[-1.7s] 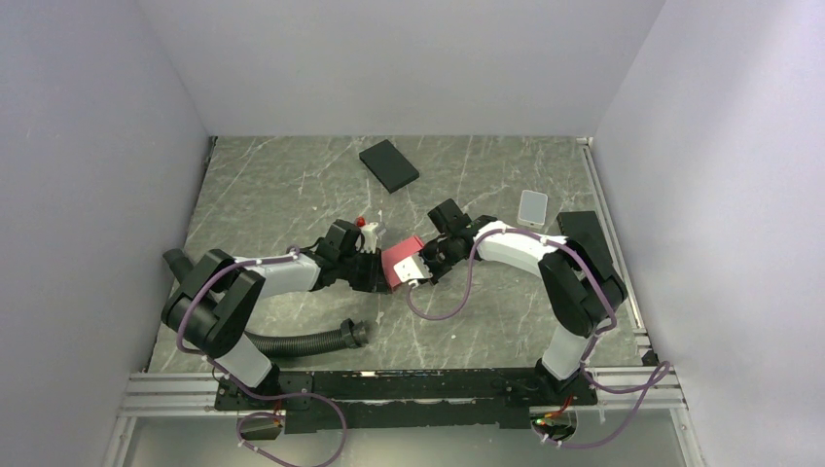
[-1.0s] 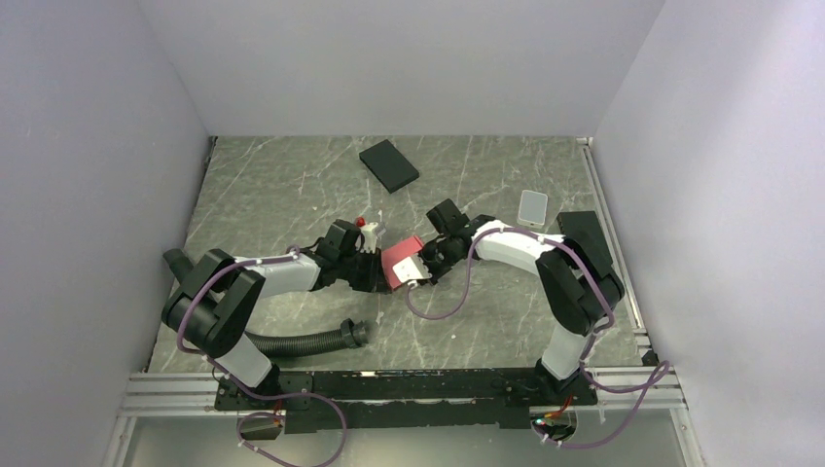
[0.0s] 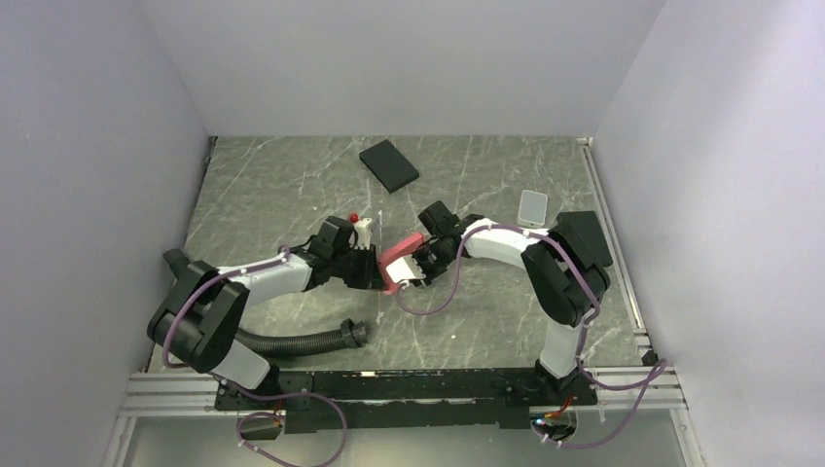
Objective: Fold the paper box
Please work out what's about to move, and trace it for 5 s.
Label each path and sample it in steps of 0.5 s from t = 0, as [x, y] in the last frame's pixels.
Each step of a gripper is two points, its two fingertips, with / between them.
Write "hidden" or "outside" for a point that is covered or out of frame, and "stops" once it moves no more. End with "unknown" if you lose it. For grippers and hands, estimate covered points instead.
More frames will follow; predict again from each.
robot's left gripper: [383, 286]/[385, 286] [374, 273]/[380, 274] [363, 236]/[385, 241] [364, 229]/[379, 232] [381, 251]/[387, 252] [383, 251]/[390, 252] [384, 251]/[390, 252] [385, 251]/[391, 252] [384, 250]/[392, 251] [359, 263]/[380, 260] [372, 267]/[388, 257]
robot's right gripper: [416, 279]/[413, 274] [417, 281]/[413, 275] [420, 282]/[414, 272] [424, 275]/[417, 259] [434, 258]/[427, 234] [418, 285]/[408, 263] [422, 268]/[416, 247] [418, 245]/[426, 237] [420, 241]/[422, 240] stops

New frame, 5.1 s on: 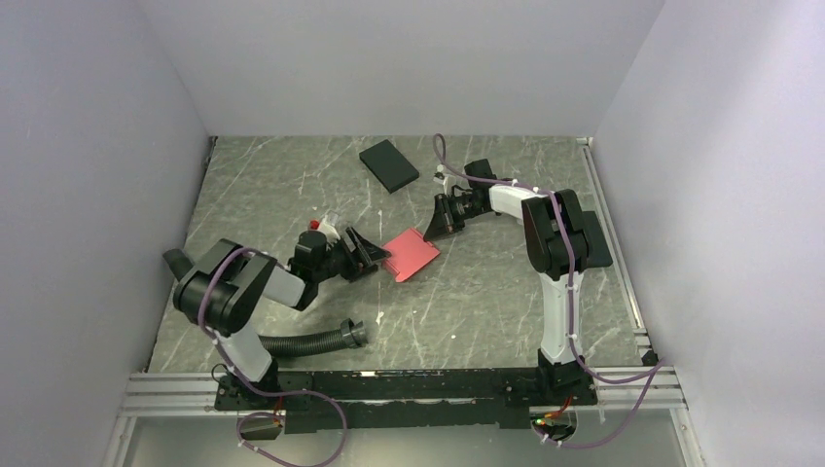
red paper box: [409, 255] [409, 255] [409, 250] [410, 244] [412, 239] [413, 233] [414, 236] [421, 257] [419, 276] stops
robot's left gripper: [376, 265]/[390, 254] [392, 261]/[394, 255] [390, 256]/[391, 249] [394, 247]/[394, 240] [399, 243]/[397, 236] [400, 247]/[395, 227] [377, 243]/[375, 225] [330, 223]/[351, 218] [346, 260]/[368, 250] [369, 262]/[395, 260] [385, 269]/[407, 271]
robot's right gripper: [425, 239]/[426, 239] [425, 238]/[427, 238] [446, 218]/[455, 195] [429, 274]/[419, 237] [418, 254]/[412, 231] [417, 238]/[415, 229] [432, 220]/[434, 210] [423, 262]/[426, 261] [413, 265]/[427, 274] [445, 253]/[465, 243] [451, 284]/[454, 256]

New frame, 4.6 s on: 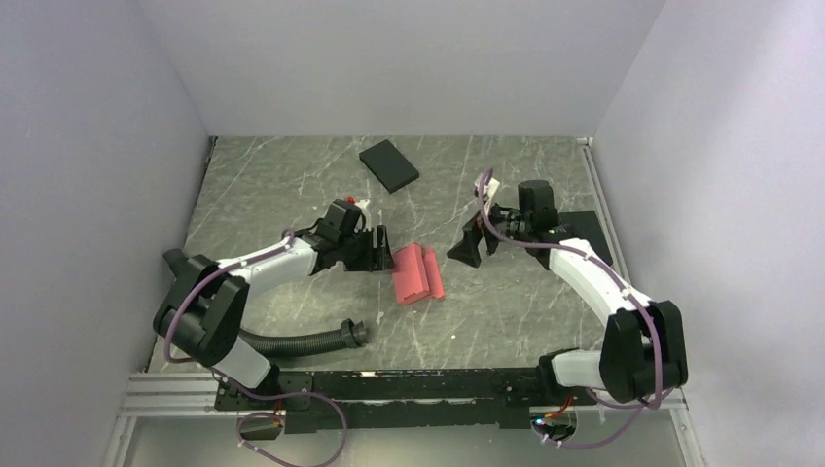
robot's left gripper: [372, 268]/[394, 267] [391, 268]/[412, 271] [396, 272]/[417, 275] [397, 272]/[417, 276] [398, 272]/[418, 276] [398, 272]/[418, 276] [398, 271]/[418, 277] [395, 273]/[415, 280] stops
robot's right gripper: [448, 253]/[463, 229] [449, 287]/[451, 258] [457, 306]/[451, 276] [447, 307]/[443, 295] [447, 301]/[443, 290] [445, 294]/[445, 294] [444, 299]/[444, 299] [438, 307]/[438, 307] [436, 309]/[436, 309] [433, 314]/[433, 314] [428, 315]/[428, 315]

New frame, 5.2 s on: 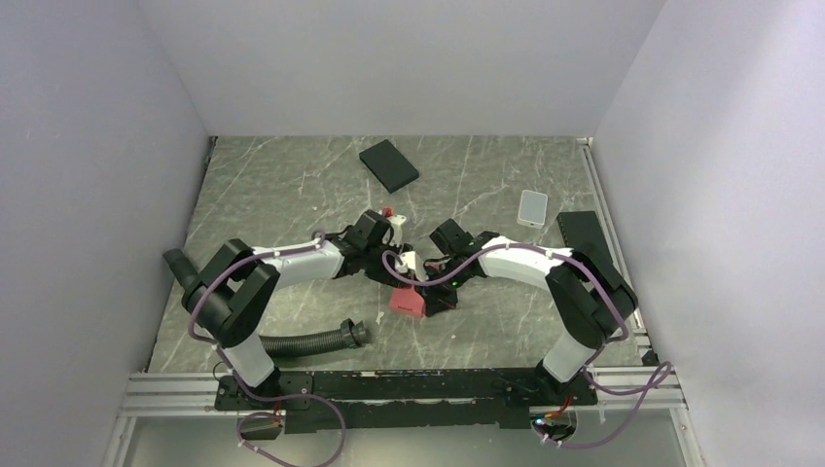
robot's right gripper: [426, 314]/[426, 314] [423, 315]/[423, 315] [419, 318]/[419, 318] [415, 319]/[415, 318] [421, 317]/[422, 309] [428, 304]/[427, 293] [434, 301]/[434, 292] [438, 301]/[443, 299] [439, 292]/[448, 298] [445, 277]/[454, 286] [447, 265]/[450, 267]

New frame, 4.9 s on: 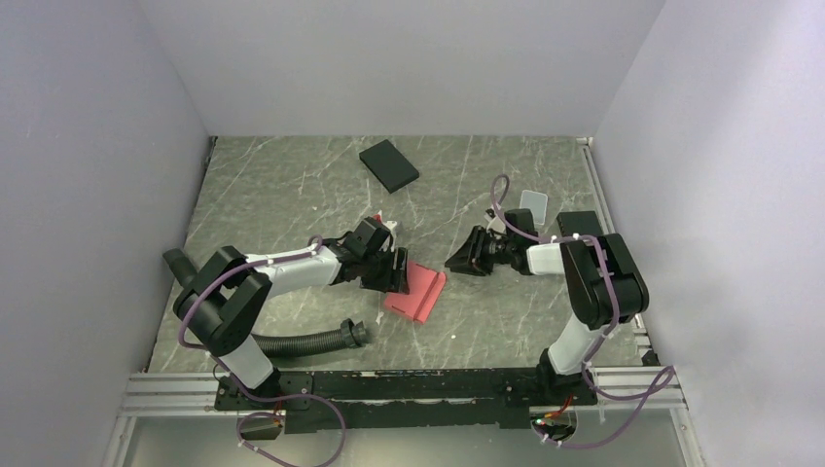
robot's right gripper: [446, 263]/[451, 267] [447, 269]/[448, 269] [443, 274]/[443, 274] stops

